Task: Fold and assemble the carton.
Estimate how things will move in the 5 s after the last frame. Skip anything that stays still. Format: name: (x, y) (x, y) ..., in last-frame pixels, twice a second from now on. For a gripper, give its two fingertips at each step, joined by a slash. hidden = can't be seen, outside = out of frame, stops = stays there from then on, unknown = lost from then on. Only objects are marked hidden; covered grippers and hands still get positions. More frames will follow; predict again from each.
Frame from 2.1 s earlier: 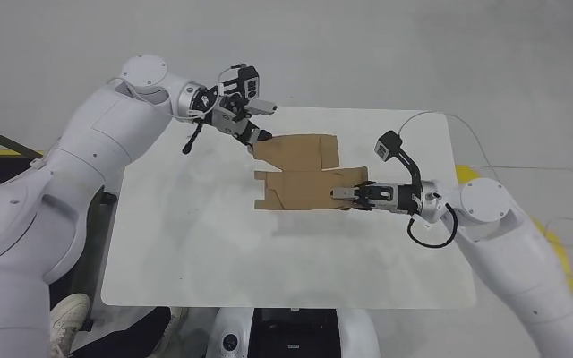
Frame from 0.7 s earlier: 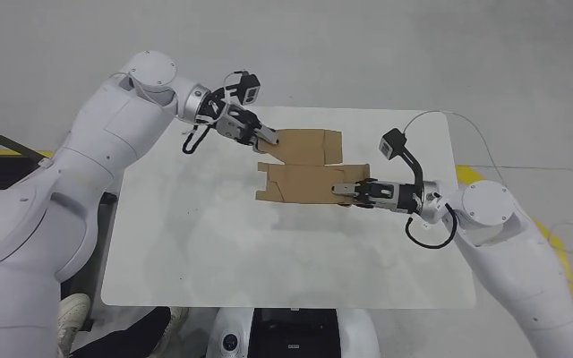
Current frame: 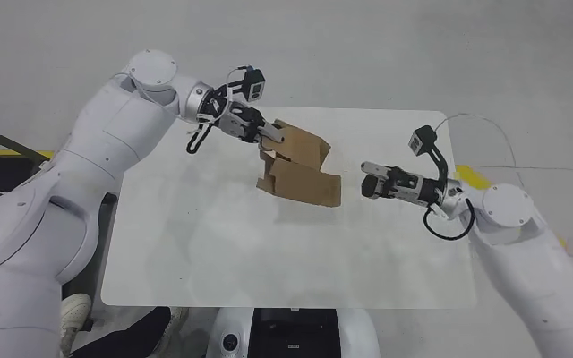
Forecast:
brown cardboard carton: (299, 166) (304, 185) (298, 188) (300, 185) (303, 184) (302, 184) (301, 184) (308, 183) stops
robot's left gripper: (285, 142)/(285, 141) (291, 162)/(291, 162) (291, 167)/(291, 166) (288, 163)/(288, 163) (288, 162)/(288, 162) (288, 161)/(288, 161) stops
robot's right gripper: (364, 165)/(361, 182) (359, 165)/(346, 181) (346, 169)/(330, 185) (348, 168)/(331, 181) (354, 164)/(338, 174) (356, 166)/(337, 176) (336, 171)/(316, 181) (344, 165)/(315, 177) (334, 164)/(319, 171) (317, 163)/(313, 166) (309, 166)/(309, 166)

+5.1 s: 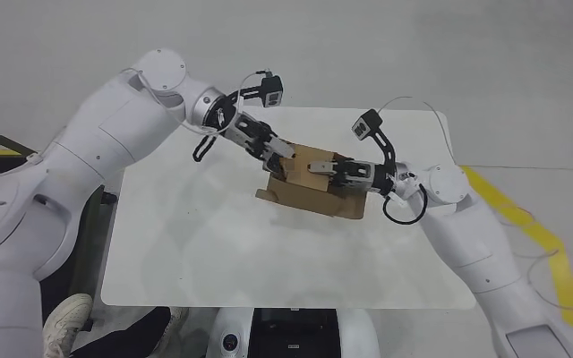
brown cardboard carton: (312, 182) (313, 182) (312, 182) (314, 182) (319, 182) (319, 185) (304, 195) (305, 188) (321, 173) (328, 164) (335, 154)
robot's left gripper: (290, 166)/(295, 157) (286, 165)/(289, 142) (289, 157)/(284, 122) (294, 161)/(299, 133) (290, 147)/(290, 112) (285, 153)/(284, 115) (289, 151)/(289, 111) (284, 141)/(282, 98) (287, 152)/(287, 111) (296, 166)/(299, 127) (302, 183)/(310, 148)
robot's right gripper: (308, 166)/(308, 166) (307, 166)/(307, 166) (306, 167)/(306, 167) (301, 169)/(301, 169) (312, 165)/(312, 165) (317, 169)/(317, 169) (293, 185)/(293, 185) (301, 172)/(301, 172) (319, 156)/(319, 156) (331, 141)/(331, 141) (335, 134)/(334, 134)

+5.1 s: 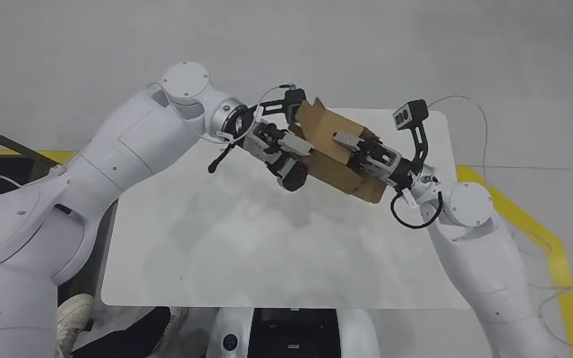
brown cardboard carton: (337, 152) (333, 147) (336, 148) (349, 158) (361, 169) stops
robot's left gripper: (304, 184)/(312, 150) (303, 173)/(311, 137) (304, 173)/(311, 137) (280, 152)/(281, 111) (262, 161)/(272, 141) (263, 162)/(276, 156) (268, 160)/(280, 151) (295, 142)/(296, 154) (304, 137)/(299, 167) (304, 137)/(299, 167) (296, 117)/(294, 151)
robot's right gripper: (333, 134)/(333, 134) (321, 142)/(321, 142) (331, 139)/(331, 139) (347, 158)/(347, 158) (366, 159)/(366, 160) stops

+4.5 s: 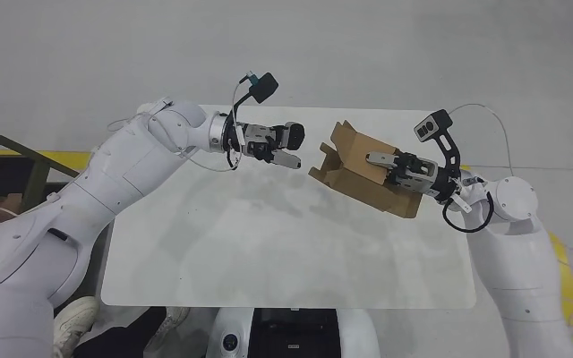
robot's left gripper: (304, 137)/(299, 167) (296, 117)/(294, 151) (297, 122)/(298, 172) (307, 149)/(302, 208) (321, 170)/(304, 232) (332, 167)/(313, 231) (337, 165)/(318, 229) (337, 161)/(319, 225) (334, 155)/(318, 219) (338, 166)/(331, 201) (335, 170)/(330, 195)
robot's right gripper: (366, 156)/(365, 156) (366, 156)/(365, 156) (366, 156)/(365, 156) (366, 156)/(365, 156) (366, 156)/(365, 156) (358, 160)/(358, 160) (356, 161)/(356, 162) (352, 166)/(352, 167) stops

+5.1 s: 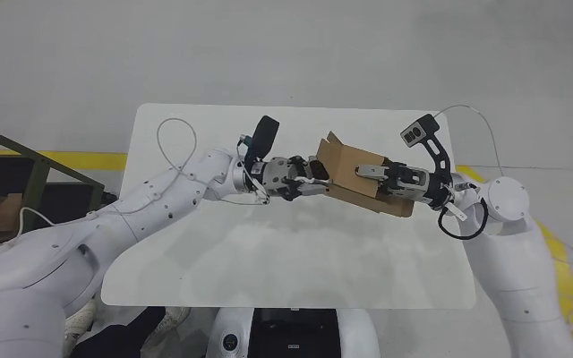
brown cardboard carton: (363, 176) (362, 177) (362, 179) (362, 178) (359, 182) (356, 187) (353, 192) (355, 186) (355, 182) (358, 180) (361, 177)
robot's left gripper: (333, 168)/(328, 193) (330, 163)/(327, 182) (337, 167)/(335, 180) (341, 169)/(339, 181) (309, 132)/(309, 139) (314, 126)/(315, 133) (328, 143)/(328, 148) (328, 155)/(328, 159) (329, 165)/(329, 167) (336, 171)/(336, 174) (323, 146)/(322, 156)
robot's right gripper: (355, 169)/(355, 169) (353, 171)/(353, 171) (353, 172)/(352, 173) (353, 172)/(353, 172) (352, 174)/(352, 175) (342, 192)/(342, 192) (345, 187)/(345, 187) (347, 178)/(346, 178) (348, 172)/(348, 172) (345, 174)/(345, 175) (352, 169)/(352, 170)

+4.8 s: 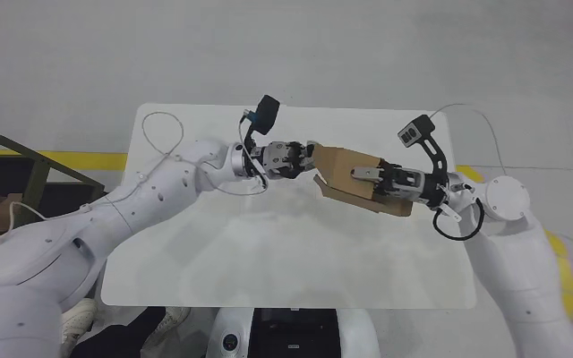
brown cardboard carton: (360, 180) (362, 173) (359, 174) (355, 177) (355, 180) (359, 180) (360, 173) (353, 178) (350, 180) (350, 181) (344, 188)
robot's left gripper: (330, 157)/(330, 161) (313, 134)/(310, 158) (296, 146)/(291, 161) (309, 151)/(314, 163) (306, 149)/(316, 159) (309, 151)/(315, 163) (308, 157)/(308, 173) (314, 161)/(319, 175) (323, 165)/(329, 180) (304, 150)/(306, 161) (308, 144)/(311, 155)
robot's right gripper: (350, 171)/(350, 172) (354, 164)/(354, 165) (353, 163)/(353, 163) (342, 170)/(342, 170) (344, 172)/(344, 172) (345, 173)/(345, 173) (356, 161)/(356, 161) (345, 169)/(344, 169) (338, 171)/(338, 171) (350, 170)/(350, 171) (333, 186)/(333, 186)

